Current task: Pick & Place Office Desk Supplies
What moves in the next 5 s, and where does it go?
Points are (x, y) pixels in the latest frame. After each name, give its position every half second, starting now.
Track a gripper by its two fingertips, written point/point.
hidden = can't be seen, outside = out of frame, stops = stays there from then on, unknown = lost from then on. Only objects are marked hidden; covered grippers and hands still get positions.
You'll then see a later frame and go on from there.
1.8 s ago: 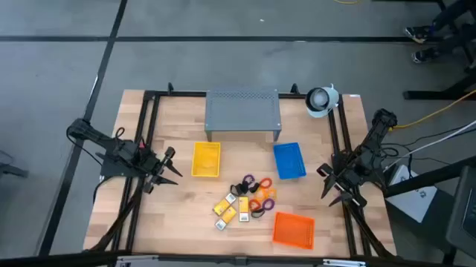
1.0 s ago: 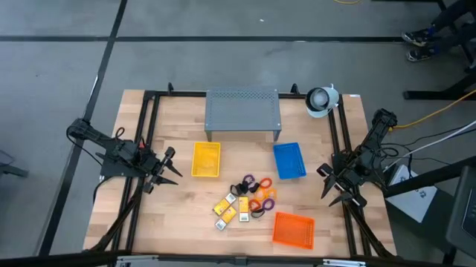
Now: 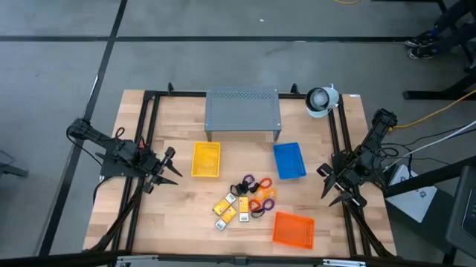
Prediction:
robot's left gripper: (183, 177)/(179, 184) (183, 177)/(179, 184) (183, 177)/(179, 184) (183, 176)/(179, 183) (182, 153)/(180, 160) (164, 119)/(162, 124) (165, 125)/(161, 129) (177, 123)/(174, 124) (195, 122)/(196, 130) (213, 133)/(215, 146) (226, 145)/(228, 157)
robot's right gripper: (330, 206)/(322, 199) (326, 203)/(320, 195) (342, 166)/(336, 157) (329, 151)/(325, 144) (329, 141)/(326, 134) (346, 134)/(343, 126) (353, 121)/(349, 113) (348, 117)/(344, 111) (341, 119)/(336, 115) (337, 113)/(333, 108) (328, 109)/(328, 104)

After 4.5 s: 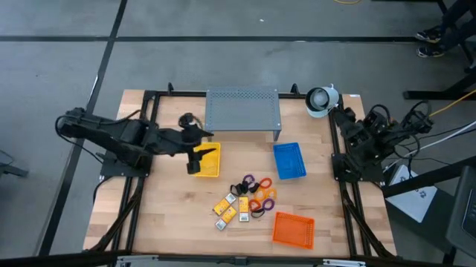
robot's left gripper: (213, 133)/(215, 146) (226, 145)/(228, 157) (228, 164)/(233, 175) (231, 176)/(238, 184) (227, 194)/(235, 201) (226, 209)/(236, 215) (228, 208)/(238, 214) (224, 206)/(234, 211) (226, 209)/(236, 214) (229, 213)/(239, 218) (227, 218)/(236, 223)
robot's right gripper: (337, 113)/(333, 108) (328, 109)/(328, 104) (328, 108)/(327, 103) (326, 124)/(323, 116) (325, 127)/(321, 119) (321, 129)/(319, 121) (321, 134)/(317, 125) stops

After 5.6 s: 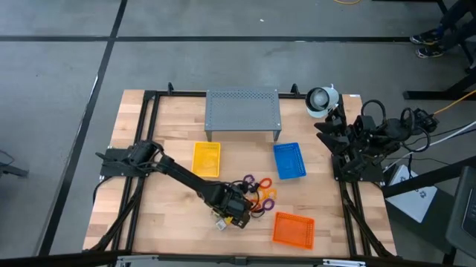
yellow and white small box: (225, 218) (226, 220) (231, 225) (237, 207) (240, 196) hidden hidden hidden hidden (203, 159) (203, 159)
robot's left gripper: (220, 216)/(228, 223) (218, 222)/(222, 225) (228, 227)/(231, 229) (243, 208)/(246, 209) (237, 177)/(240, 179) (217, 154)/(220, 155) (207, 151)/(210, 151) (202, 154)/(205, 154) (202, 153)/(207, 153) (218, 149)/(225, 150) (228, 183)/(235, 188)

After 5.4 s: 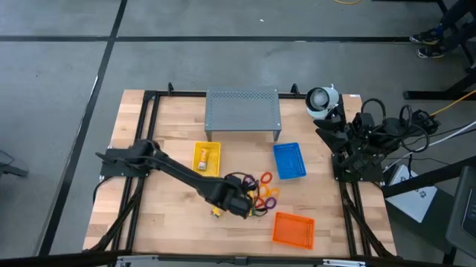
yellow and white small box: (222, 205) (222, 205) (224, 207) (228, 210) (230, 205) (231, 200) hidden (222, 146) (217, 152) (212, 157) (212, 160)
robot's left gripper: (228, 200)/(237, 204) (223, 199)/(234, 206) (220, 201)/(233, 209) (223, 207)/(229, 211) (228, 209)/(231, 210) (232, 189)/(235, 190) (214, 150)/(218, 151) (226, 142)/(229, 143) (217, 156)/(220, 156) stops

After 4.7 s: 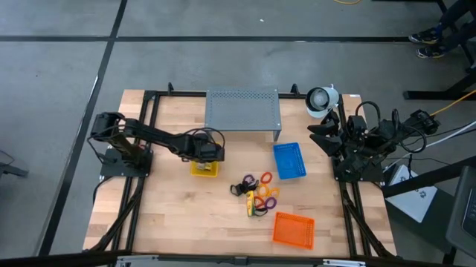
robot's left gripper: (211, 157)/(214, 157) (212, 158)/(220, 157) (221, 154)/(230, 155) (242, 179)/(250, 178) (249, 203)/(259, 201) (245, 199)/(256, 198) (245, 200)/(255, 199) (267, 186)/(276, 186) (240, 167)/(249, 170) (209, 180)/(213, 183) (198, 188)/(197, 190)
robot's right gripper: (310, 136)/(308, 128) (310, 136)/(308, 128) (310, 136)/(308, 128) (310, 136)/(308, 128) (309, 137)/(307, 129) (310, 140)/(307, 132) (309, 141)/(306, 132) (308, 139)/(305, 131) (273, 154)/(275, 147) (252, 163)/(257, 160) (247, 191)/(254, 189)

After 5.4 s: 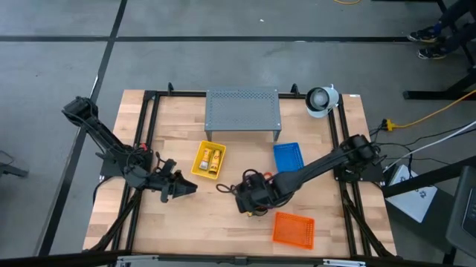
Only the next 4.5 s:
yellow and white small box: (251, 204) (250, 204) (249, 204) (249, 204) (249, 204) (249, 204) (249, 204) (243, 209) (230, 203) (230, 203)
robot's left gripper: (197, 190)/(195, 193) (197, 190)/(196, 193) (197, 190)/(197, 192) (199, 191)/(199, 194) (199, 193)/(200, 194) (203, 195)/(204, 197) (208, 200)/(209, 202) (209, 203)/(210, 205) (211, 200)/(213, 202) (216, 200)/(217, 204)
robot's right gripper: (248, 203)/(255, 201) (246, 205)/(253, 203) (249, 201)/(256, 199) (248, 204)/(255, 202) (249, 202)/(256, 200) (245, 197)/(252, 195) (249, 197)/(256, 194) (240, 203)/(247, 201) (221, 191)/(227, 190) (209, 189)/(213, 187)

